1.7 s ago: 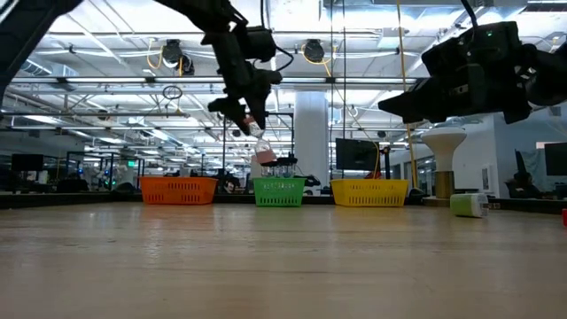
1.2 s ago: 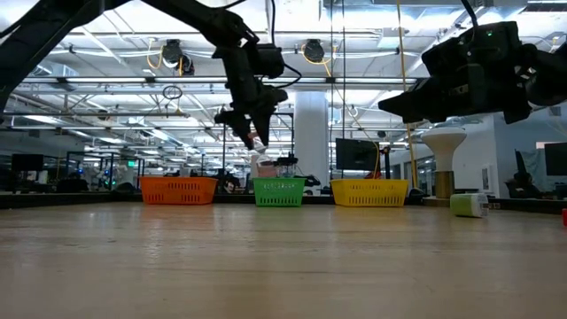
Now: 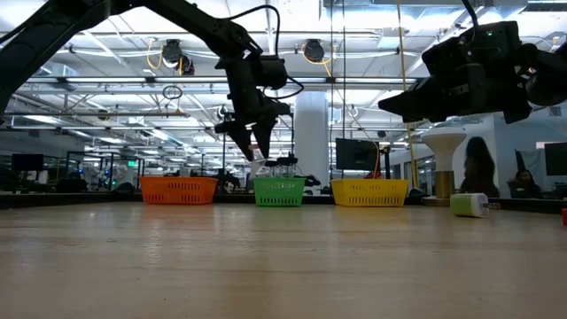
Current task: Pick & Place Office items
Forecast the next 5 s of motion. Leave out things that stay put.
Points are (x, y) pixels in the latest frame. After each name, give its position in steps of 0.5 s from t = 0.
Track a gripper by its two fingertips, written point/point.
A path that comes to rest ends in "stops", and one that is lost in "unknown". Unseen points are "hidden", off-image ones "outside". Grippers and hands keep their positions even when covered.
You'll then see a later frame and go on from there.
clear bottle with pink cap: (261, 167) (264, 172) (267, 177) stops
robot's left gripper: (253, 161)/(266, 158) (250, 162)/(269, 158) (254, 151)/(272, 146) (277, 142)/(295, 135) (313, 124)/(328, 115) (334, 122)/(349, 115) (275, 83)/(285, 65) (270, 65)/(279, 45) (254, 85)/(257, 63) (252, 84)/(258, 58) (238, 95)/(238, 94)
robot's right gripper: (378, 100)/(378, 100) (378, 99)/(378, 99) (378, 99)/(378, 99) (377, 96)/(377, 96) (377, 97)/(377, 97) (377, 97)/(377, 97) (376, 100)/(376, 100) (375, 113)/(375, 113) (370, 124)/(370, 124) (410, 152)/(410, 152) (495, 164)/(495, 164)

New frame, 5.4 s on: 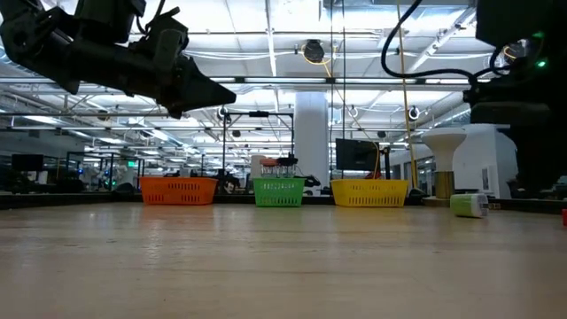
green and white container: (469, 206) (470, 206) (461, 195) (438, 173) (450, 191) (450, 193) (454, 198) (454, 206) (455, 206) (455, 206) (449, 188)
robot's left gripper: (237, 97)/(237, 97) (236, 100)/(236, 99) (236, 101)/(236, 101) (236, 101)/(236, 101) (236, 103)/(236, 102) (235, 103)/(235, 103) (235, 105)/(235, 104) (235, 105)/(235, 104) (233, 111)/(233, 110) stops
robot's right gripper: (538, 181)/(544, 180) (495, 206)/(511, 201) (494, 209)/(496, 208) (466, 173)/(468, 173) (484, 174)/(484, 174) (483, 171)/(484, 172) (480, 179)/(480, 180) (472, 183)/(473, 183) (471, 175)/(469, 172) (480, 208)/(479, 204) (480, 206)/(479, 206)

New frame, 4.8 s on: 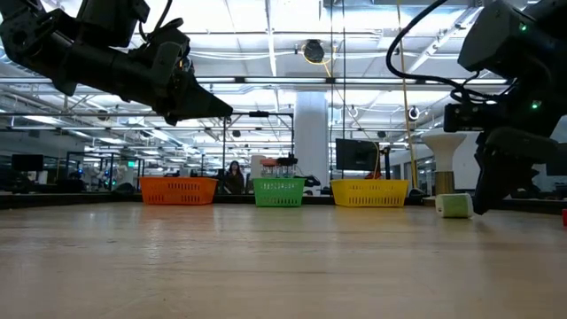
green and white container: (455, 206) (440, 162) (505, 159) (511, 188) (507, 196) (502, 204) (501, 206) stops
robot's left gripper: (233, 111)/(234, 110) (233, 110)/(234, 110) (233, 111)/(233, 111) (233, 111)/(233, 111) (233, 111)/(233, 111) (233, 112)/(233, 112) (233, 112)/(233, 111) (234, 108)/(234, 107) (248, 102)/(248, 102) (250, 106)/(250, 106) (249, 107)/(250, 106)
robot's right gripper: (477, 207)/(476, 205) (467, 165)/(467, 165) (530, 129)/(531, 129) (529, 154)/(530, 155) (522, 169)/(524, 170) (514, 174)/(518, 175) (456, 161)/(458, 160) (497, 150)/(498, 151) (492, 158)/(495, 159) (504, 188)/(509, 184) (499, 205)/(502, 204)

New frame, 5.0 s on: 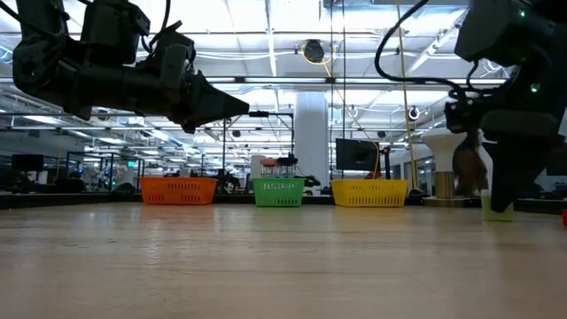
green and white container: (497, 206) (449, 196) (400, 186) (352, 176) (353, 186) hidden hidden hidden hidden hidden hidden
red stapler: (565, 217) (565, 217) (565, 217) (565, 217) (565, 217) (565, 217) (565, 217) (565, 217) (544, 210) (508, 199) (472, 188)
robot's left gripper: (249, 107)/(250, 106) (250, 108)/(250, 108) (250, 109)/(250, 108) (250, 109)/(250, 109) (250, 109)/(250, 109) (250, 110)/(250, 109) (250, 110)/(250, 110) (255, 111)/(255, 110) (255, 112)/(255, 111) (255, 112)/(255, 111) (223, 125)/(224, 125)
robot's right gripper: (499, 205)/(502, 204) (373, 127)/(382, 130) (348, 166)/(356, 166) (343, 170)/(350, 170) (345, 183)/(354, 183) (342, 184)/(353, 183) (341, 148)/(349, 148) (417, 146)/(418, 146) outside outside (552, 212)/outside

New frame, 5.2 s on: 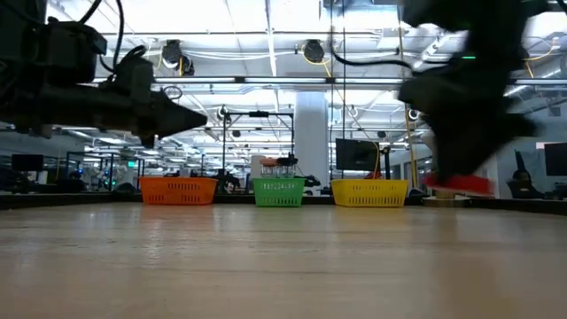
red stapler: (458, 183) (360, 193) (262, 203) (223, 206) (223, 206) (224, 206) (226, 201) (211, 188) (183, 194) (174, 202) (174, 205)
robot's left gripper: (208, 121)/(209, 120) (199, 127)/(199, 127) (198, 130)/(199, 129) (209, 139)/(209, 139) (242, 178)/(244, 174) (227, 190)/(223, 192) (227, 209)/(224, 212) (222, 209)/(222, 210) (169, 199)/(171, 203) (176, 192)/(185, 195) (174, 194)/(187, 197)
robot's right gripper: (455, 186)/(469, 187) (252, 178)/(258, 180) (222, 192)/(228, 189) (286, 155)/(286, 155) (342, 135)/(342, 135) (356, 138)/(356, 138) stops

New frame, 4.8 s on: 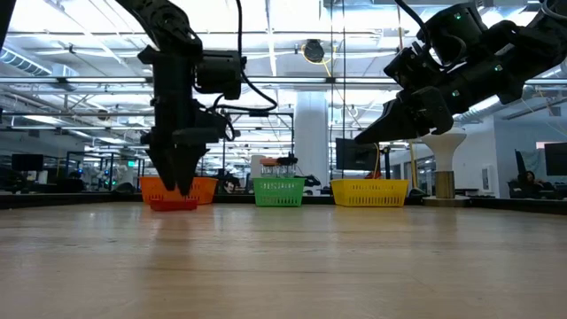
red stapler: (174, 205) (174, 205) (181, 181) (194, 168) (198, 175) hidden hidden hidden hidden hidden hidden
robot's left gripper: (167, 191)/(180, 195) (161, 204)/(174, 207) (168, 202)/(175, 203) (193, 156)/(203, 155) (196, 178)/(206, 177) (199, 183)/(210, 182) (194, 172)/(210, 172) (256, 106)/(257, 106) (225, 80)/(225, 79) (179, 74)/(178, 74) (160, 80)/(160, 80)
robot's right gripper: (355, 138)/(355, 138) (356, 138)/(356, 138) (355, 138)/(355, 138) (355, 138)/(355, 138) (355, 136)/(355, 136) (353, 132)/(353, 132) (354, 131)/(354, 131) (350, 127)/(350, 127) (381, 110)/(381, 110) (421, 99)/(421, 99) (429, 98)/(429, 98)

